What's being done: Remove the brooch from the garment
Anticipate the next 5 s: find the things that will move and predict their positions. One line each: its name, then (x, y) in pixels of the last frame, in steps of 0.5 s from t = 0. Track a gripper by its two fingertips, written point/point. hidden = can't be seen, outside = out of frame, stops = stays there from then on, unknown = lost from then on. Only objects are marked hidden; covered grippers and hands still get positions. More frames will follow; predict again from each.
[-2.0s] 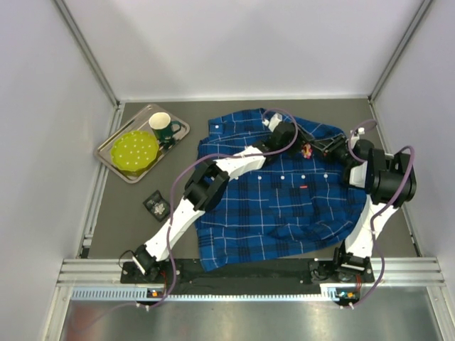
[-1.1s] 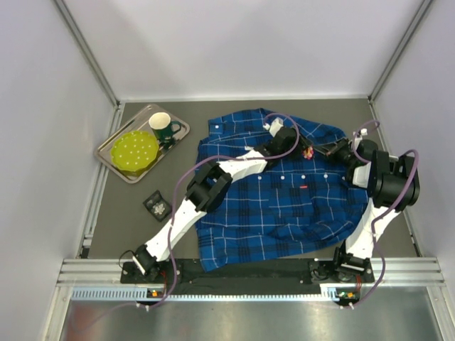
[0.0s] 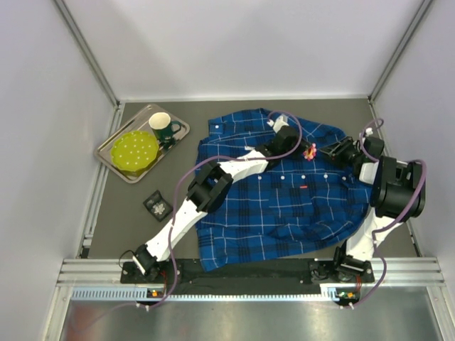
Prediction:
pink flower brooch: (310, 152) (310, 152) (313, 151) (313, 151) (313, 152) (313, 152) (314, 152) (314, 151) (314, 150) (320, 151) (324, 153)
left gripper: (311, 146)/(306, 152) (311, 147)/(306, 153) (297, 142)/(292, 145) (287, 148)/(282, 151) (283, 150)/(279, 153) (284, 150)/(280, 153) (286, 150)/(281, 153) (288, 150)/(284, 153) (290, 150)/(287, 153) (301, 155)/(299, 157) (306, 158)/(304, 160)
right gripper: (318, 149)/(323, 153) (316, 151)/(322, 156) (313, 145)/(317, 149) (300, 151)/(304, 154) (295, 154)/(299, 157) (296, 154)/(300, 157) (300, 153)/(304, 157) (308, 152)/(311, 156) (314, 151)/(316, 156) (321, 154)/(324, 157) (326, 156)/(328, 159)

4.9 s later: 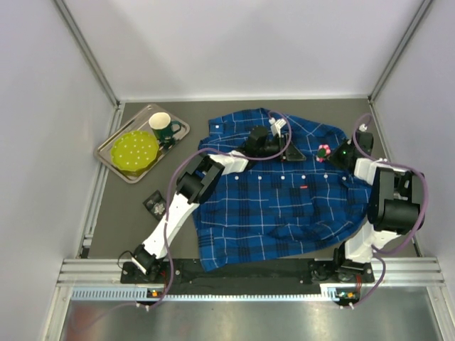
right gripper: (326, 156)/(328, 159) (326, 157)/(328, 160) (326, 158)/(328, 160) (326, 158)/(328, 161) (325, 158)/(327, 161) (319, 151)/(324, 155) (313, 148)/(321, 152) stops

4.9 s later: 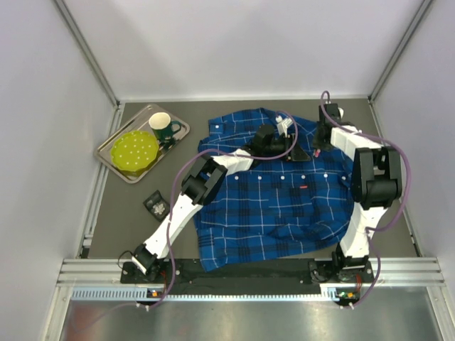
right gripper: (314, 146)/(321, 150) (314, 146)/(320, 149) (314, 149)/(319, 150) (316, 150)/(321, 153) (316, 151)/(321, 154) (316, 151)/(320, 155) (315, 153)/(319, 156) (315, 153)/(319, 156) (319, 153)/(322, 157) (323, 154)/(326, 157) (326, 158)/(328, 161)

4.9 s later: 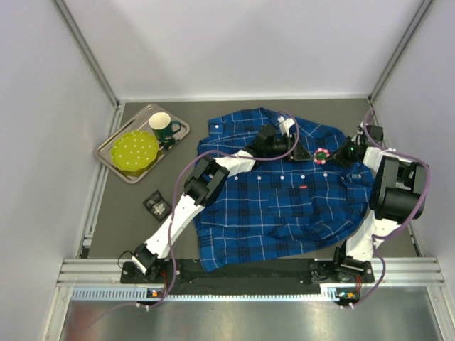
pink flower brooch: (321, 156) (322, 158) (322, 159) (320, 156) (317, 153) (313, 150) hidden hidden (311, 151) (311, 153) (313, 155)
left gripper: (312, 158)/(310, 160) (312, 158)/(309, 160) (311, 159)/(309, 161) (312, 157)/(310, 159) (308, 151)/(304, 154) (303, 144)/(297, 148) (323, 146)/(315, 153) (319, 146)/(311, 152) (313, 146)/(307, 151) (312, 149)/(306, 154) (315, 153)/(308, 160)
right gripper: (326, 158)/(328, 161) (327, 162)/(329, 165) (327, 164)/(330, 167) (324, 159)/(327, 163) (314, 149)/(319, 155) (301, 139)/(309, 146) (325, 143)/(330, 150) (322, 147)/(326, 152) (318, 150)/(321, 155) (317, 153)/(320, 157) (318, 155)/(321, 158)

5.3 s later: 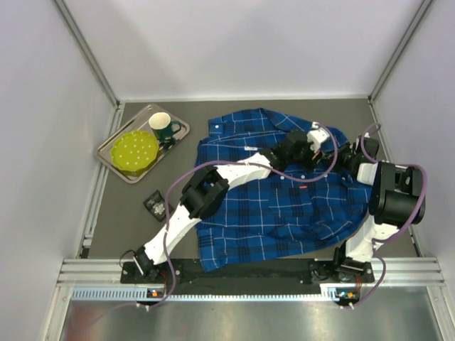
pink flower brooch: (317, 156) hidden hidden hidden (307, 150) (306, 149) (305, 148) (304, 148) (303, 149) (305, 150) (309, 150)
left gripper: (321, 157)/(313, 168) (328, 156)/(320, 163) (328, 156)/(320, 163) (321, 154)/(315, 160) (306, 152)/(302, 157) (304, 151)/(300, 156) (302, 151)/(299, 156) (300, 151)/(298, 156) (300, 152)/(297, 157) (302, 153)/(299, 158) (308, 153)/(303, 159)
right gripper: (322, 155)/(325, 158) (324, 156)/(327, 159) (324, 156)/(327, 159) (328, 154)/(331, 161) (319, 158)/(326, 163) (317, 156)/(323, 163) stops

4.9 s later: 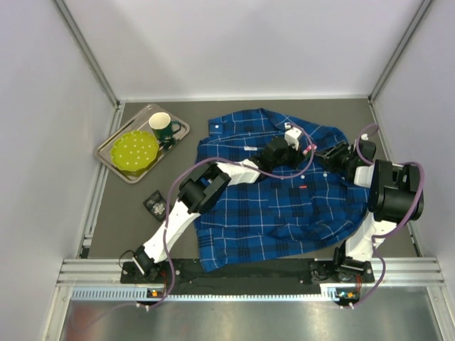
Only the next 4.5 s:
pink flower brooch: (309, 150) (309, 151) (312, 149) (312, 151) (311, 154) (314, 158) (317, 162) stops
left gripper: (308, 153)/(303, 159) (308, 153)/(304, 159) (310, 152)/(306, 158) (310, 153)/(305, 159) (309, 156)/(304, 162) (309, 160)/(303, 167) (309, 163)/(301, 172) (287, 144)/(280, 149) stops
right gripper: (315, 153)/(320, 163) (315, 153)/(320, 163) (315, 154)/(320, 163) (315, 154)/(320, 163) (316, 155)/(322, 164) (317, 152)/(324, 161) (318, 149)/(327, 159) (308, 147)/(318, 154) (303, 155)/(317, 160) (306, 152)/(318, 158)

